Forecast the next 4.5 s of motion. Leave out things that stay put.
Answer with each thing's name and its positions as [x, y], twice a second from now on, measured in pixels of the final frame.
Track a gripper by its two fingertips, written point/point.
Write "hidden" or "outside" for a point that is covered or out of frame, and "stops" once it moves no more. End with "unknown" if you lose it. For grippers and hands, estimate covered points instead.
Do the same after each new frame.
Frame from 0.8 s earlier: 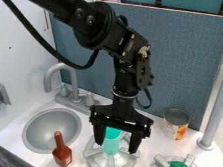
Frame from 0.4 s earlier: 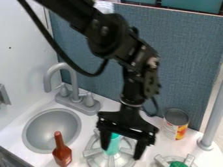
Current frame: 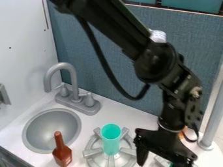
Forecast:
green toy vegetable: [178, 166] [178, 166] [178, 166] [177, 164] [175, 158] [175, 148] [166, 139] [158, 140] [152, 138] [149, 142]
black robot gripper: [140, 165]/[174, 166] [151, 166]/[181, 166] [162, 166]/[188, 166] [167, 164]/[188, 166] [167, 160]/[184, 164] [168, 151]/[183, 156] [160, 143]/[174, 147] [151, 145]/[165, 149] [146, 143]/[159, 146] [144, 147]/[156, 149]

